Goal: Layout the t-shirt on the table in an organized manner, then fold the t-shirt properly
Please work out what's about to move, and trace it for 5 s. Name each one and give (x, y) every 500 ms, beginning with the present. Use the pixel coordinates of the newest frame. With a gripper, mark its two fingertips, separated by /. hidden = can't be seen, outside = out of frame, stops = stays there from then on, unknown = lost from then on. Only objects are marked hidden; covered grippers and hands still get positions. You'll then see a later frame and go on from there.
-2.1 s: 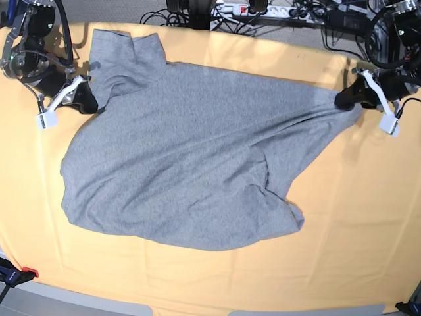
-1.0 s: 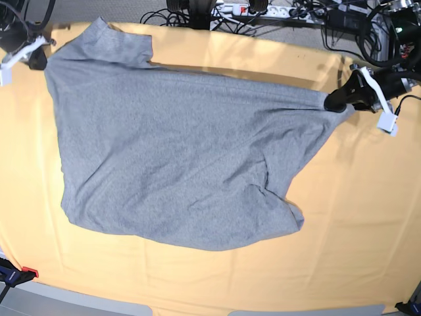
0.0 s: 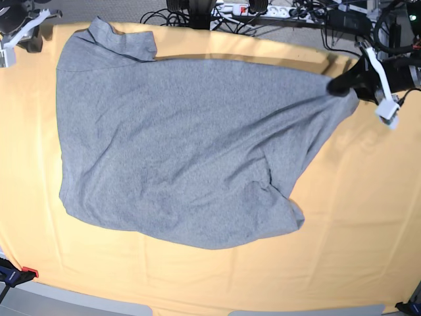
grey t-shirt: (180, 134) (181, 132) (181, 132) (181, 132) (181, 132) (181, 132) (181, 132) (182, 129) (184, 120) (186, 109) (186, 106)
robot's left gripper: (332, 89)/(331, 88) (325, 79)/(324, 78) (325, 79)/(324, 78) (325, 79)/(324, 78) (325, 79)/(324, 78) (325, 79)/(324, 78) (325, 79)/(324, 78) (324, 79)/(323, 78) (324, 60)/(324, 59) (343, 63)/(342, 62) (340, 44)/(339, 42)
robot's right gripper: (41, 53)/(40, 53) (52, 64)/(29, 72) (60, 63)/(45, 65) (78, 69)/(61, 72) (68, 72)/(67, 72) (73, 72)/(55, 73) (70, 72)/(69, 72) (65, 62)/(63, 63) (55, 43)/(52, 44) (52, 30)/(50, 32) (52, 25)/(49, 26)

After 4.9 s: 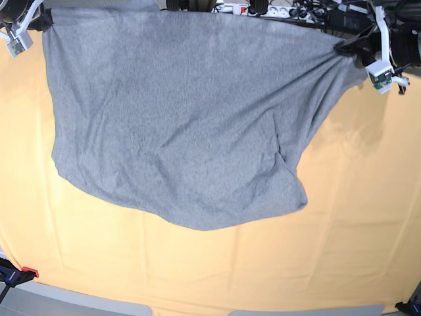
grey t-shirt: (186, 105) (184, 108) (185, 109) (186, 110) (186, 110) (186, 110) (186, 110) (186, 110) (188, 111) stops
robot's left gripper: (340, 48)/(340, 47) (347, 59)/(331, 24) (383, 140)/(356, 112) (382, 155)/(362, 151) (313, 177)/(294, 168) (313, 182)/(291, 175) (306, 173)/(297, 171) (300, 174)/(290, 173) (309, 204)/(309, 204) (298, 227)/(297, 227) (318, 229)/(303, 217)
robot's right gripper: (52, 26)/(49, 27) (62, 20)/(39, 35) (50, 52)/(26, 67) (46, 74)/(21, 88) stops

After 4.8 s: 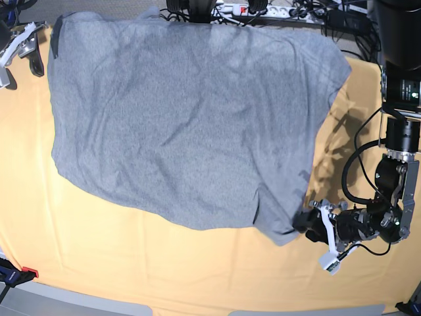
grey t-shirt: (189, 113) (189, 113) (189, 113) (189, 113) (190, 112) (194, 111) (203, 109) (208, 108) stops
robot's left gripper: (306, 231)/(297, 223) (327, 221)/(327, 221) (347, 220)/(329, 210) (342, 200)/(325, 189) (341, 204)/(324, 193) (341, 205)/(324, 194) (341, 212)/(324, 200) (355, 227)/(337, 219) (369, 230)/(352, 224) stops
robot's right gripper: (46, 75)/(21, 89) (46, 94)/(21, 109) (86, 157)/(66, 169) (80, 186)/(67, 184) (95, 176)/(89, 176) (98, 169)/(97, 169) (118, 127)/(116, 129) (133, 78)/(121, 92) (144, 128)/(125, 150) (144, 151)/(129, 158) (158, 151)/(153, 152)

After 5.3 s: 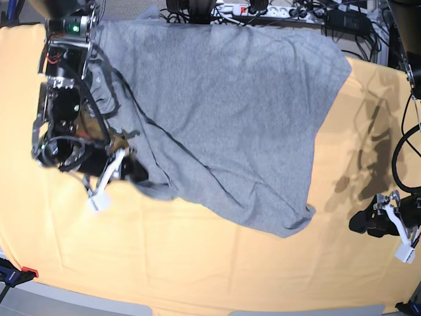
grey t-shirt: (209, 109) (204, 114) (203, 115) (203, 116) (199, 120) (194, 125) stops
robot's left gripper: (369, 231)/(352, 225) (369, 232)/(352, 226) (369, 233)/(352, 227) (369, 233)/(352, 227) (368, 233)/(352, 227) (356, 235)/(339, 228) stops
robot's right gripper: (149, 180)/(147, 180) (131, 232)/(129, 233) (138, 228)/(137, 230) (128, 250)/(126, 251) (109, 243)/(108, 244) (112, 290)/(92, 297) (113, 281)/(95, 290) (119, 228)/(102, 236) (103, 194)/(91, 197) (108, 166)/(96, 169) (110, 173)/(100, 176)

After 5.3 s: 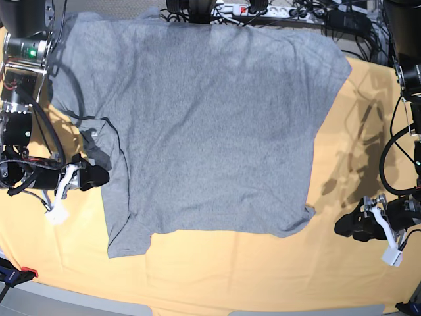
grey t-shirt: (195, 122) (195, 122) (195, 122) (194, 123) (191, 124) (189, 125) (187, 126) stops
robot's left gripper: (355, 235)/(338, 228) (355, 234)/(338, 227) (354, 234)/(338, 228) (355, 234)/(338, 228) (355, 234)/(338, 228) (355, 234)/(338, 228) (364, 240)/(348, 235) (372, 225)/(353, 224) (325, 214)/(305, 212) (321, 210)/(299, 210) (304, 212)/(282, 211)
robot's right gripper: (109, 180)/(98, 186) (118, 162)/(104, 168) (130, 165)/(116, 171) (115, 183)/(113, 183) (80, 201)/(79, 202) (71, 207)/(69, 208) (53, 200)/(51, 201) (53, 206)/(52, 206) (53, 203)/(51, 203) stops

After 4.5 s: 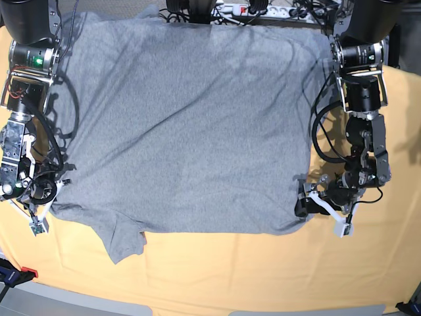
robot's left gripper: (322, 211)/(300, 211) (305, 212)/(283, 211) (303, 218)/(302, 218) (313, 252)/(312, 252) (325, 256)/(324, 256) (332, 254)/(307, 250) (361, 245)/(337, 244) (350, 207)/(333, 202) (358, 200)/(346, 194) (387, 186)/(376, 183) (390, 163)/(379, 162)
robot's right gripper: (52, 203)/(50, 203) (52, 203)/(50, 203) (52, 203)/(50, 203) (49, 207)/(47, 207) (46, 222)/(44, 222) (51, 224)/(33, 225) (54, 232)/(34, 234) (70, 196)/(53, 201) (50, 133)/(30, 141) (53, 63)/(35, 68) (60, 41)/(43, 44)

